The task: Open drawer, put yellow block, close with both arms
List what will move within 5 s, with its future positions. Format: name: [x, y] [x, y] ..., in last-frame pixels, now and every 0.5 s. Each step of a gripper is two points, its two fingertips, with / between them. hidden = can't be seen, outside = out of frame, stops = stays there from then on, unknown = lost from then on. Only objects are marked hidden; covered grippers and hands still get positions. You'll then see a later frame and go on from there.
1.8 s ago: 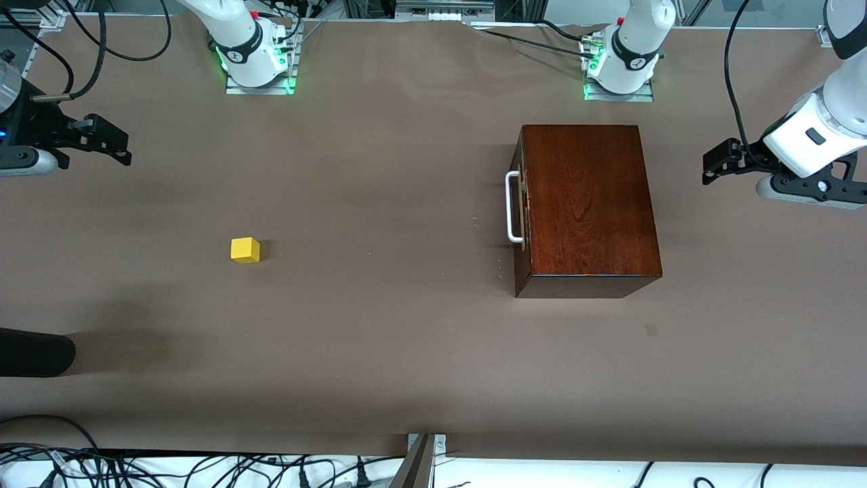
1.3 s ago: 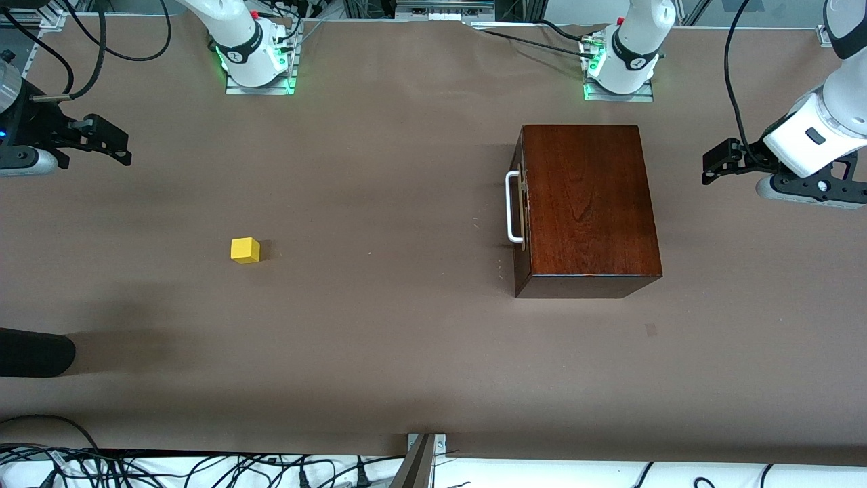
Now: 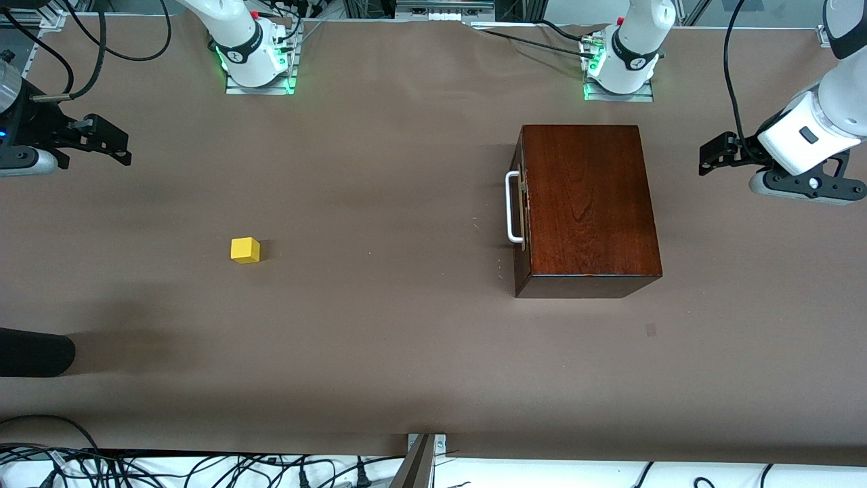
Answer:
robot's left gripper: [702, 168]/[755, 175] [677, 157]/[729, 167] [550, 150]/[599, 157] [494, 178]/[539, 179] [466, 188]/[505, 185] [479, 207]/[518, 203] [479, 210]/[517, 205] [477, 213]/[514, 208] [476, 213]/[513, 208] [472, 213]/[508, 207] [463, 215]/[499, 209]
robot's right gripper: [70, 164]/[127, 161] [70, 164]/[127, 161] [70, 164]/[127, 161] [69, 164]/[126, 161] [69, 165]/[126, 163] [71, 166]/[127, 164] [81, 175]/[136, 173] [90, 185]/[143, 183] [108, 199]/[159, 192] [130, 210]/[178, 204] [168, 225]/[210, 220]

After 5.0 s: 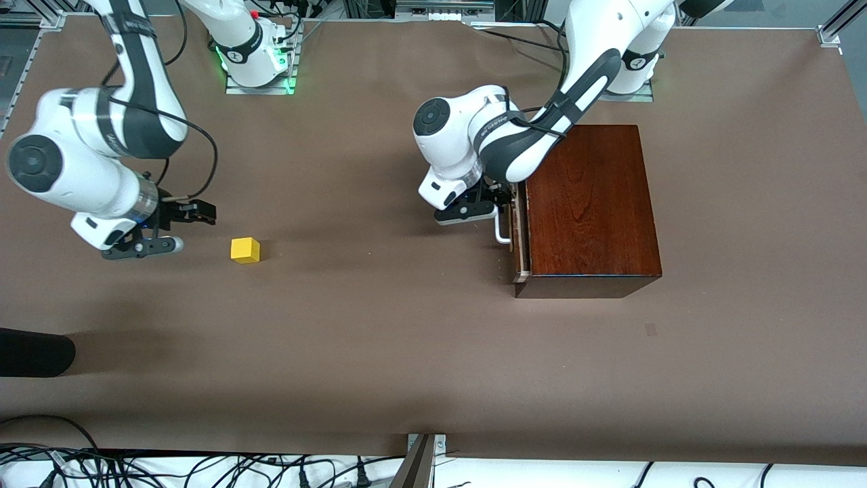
yellow block: [245, 249] [245, 249] [245, 249] [245, 249] [245, 249] [245, 249] [246, 251] [253, 254] [313, 233] [395, 192] [469, 166]
wooden drawer with white handle: [566, 207] [554, 207] [545, 207] [531, 207] stops
robot's left gripper: [463, 215]/[499, 209] [442, 216]/[478, 210] [441, 216]/[477, 209] [426, 211]/[462, 206] [428, 210]/[464, 204] [431, 210]/[468, 202] [455, 203]/[496, 196] [532, 206]/[582, 210] [576, 178]/[631, 179] [654, 170]/[708, 179] [693, 184]/[745, 192]
robot's right gripper: [169, 226]/[210, 221] [193, 238]/[232, 234] [212, 247]/[248, 243] [220, 248]/[255, 245] [226, 248]/[255, 245] [230, 249]/[257, 247] [238, 250]/[257, 249] [239, 256]/[260, 251] [296, 236]/[316, 224] [387, 194]/[402, 175] [466, 176]/[474, 156]

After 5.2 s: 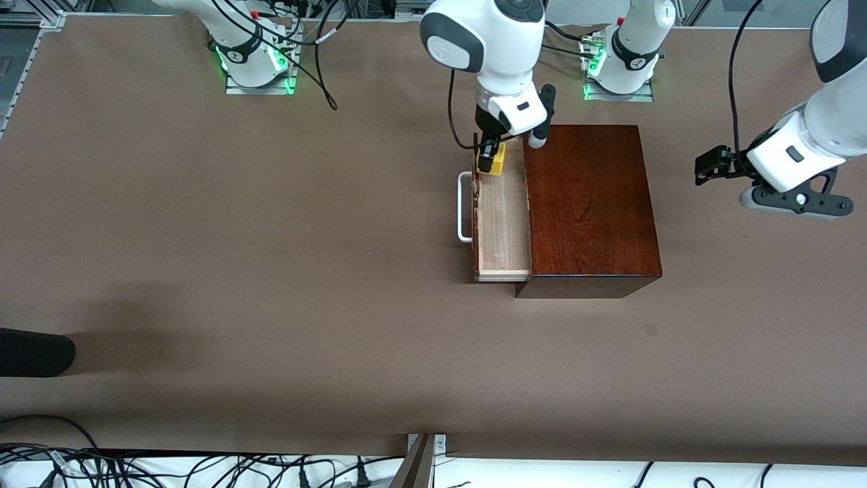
yellow block: [493, 159] [498, 171] [494, 183] stops
robot's left gripper: [699, 179]/[751, 187] [707, 177]/[761, 180] [713, 175]/[767, 175] [711, 169]/[764, 169] [709, 167]/[763, 168] [710, 167]/[763, 168] [712, 174]/[766, 174] [709, 165]/[764, 167] [687, 157]/[742, 165] [620, 154]/[666, 176] [533, 132]/[569, 165]
robot's right gripper: [483, 171]/[489, 151] [496, 181]/[496, 162] [492, 192]/[491, 173] [491, 200]/[489, 181] [492, 204]/[489, 172] [490, 188]/[490, 153] [385, 225]/[408, 183] [220, 215]/[267, 171] [114, 154]/[175, 121] [102, 153]/[158, 134] [103, 158]/[156, 148]

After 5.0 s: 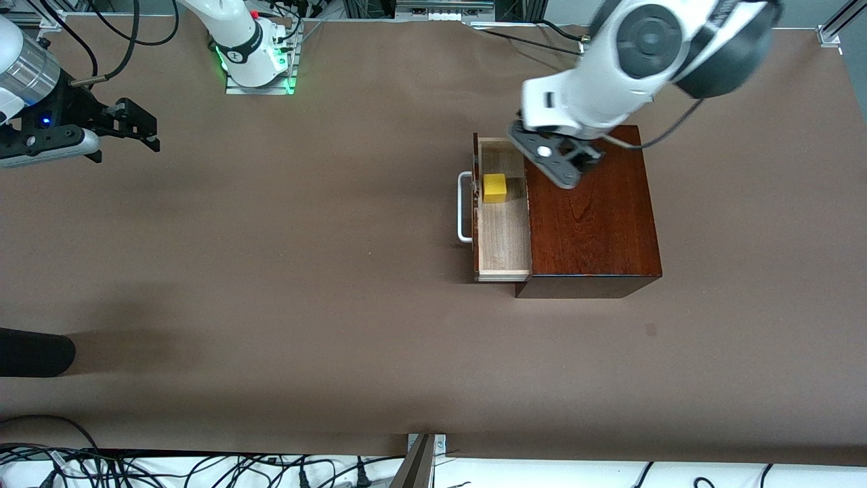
wooden drawer with white handle: [530, 207] [530, 207] [530, 207] [532, 207] [539, 207] [566, 207] [575, 207] stops
robot's left gripper: [531, 132]/[566, 165] [448, 146]/[468, 184] [428, 166]/[429, 203] [448, 184]/[442, 219] [462, 183]/[456, 218] [489, 185]/[485, 221] [502, 190]/[499, 226] [503, 192]/[501, 228] [524, 186]/[540, 225] [623, 201]/[660, 240] [683, 223]/[733, 246]
robot's right gripper: [103, 158]/[156, 148] [89, 163]/[145, 155] [80, 164]/[137, 157] stops

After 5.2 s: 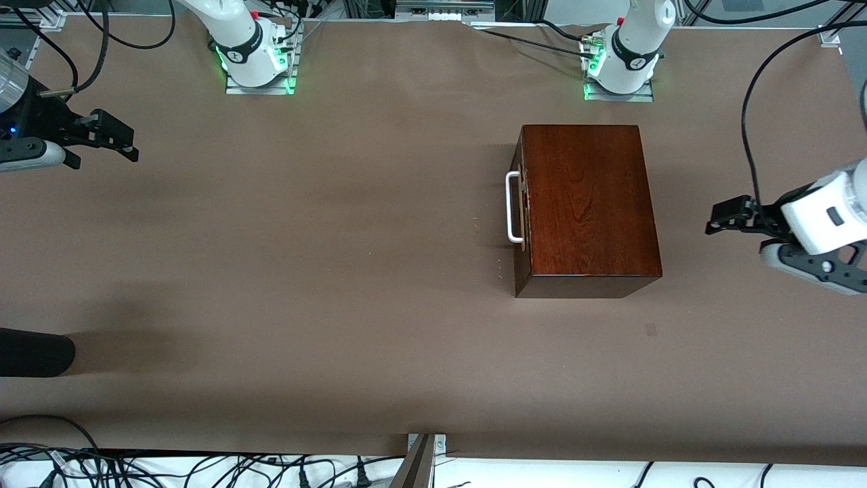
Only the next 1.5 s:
robot's left gripper: [708, 227]/[758, 246] [709, 191]/[764, 197] [711, 172]/[766, 176] [709, 172]/[764, 176]

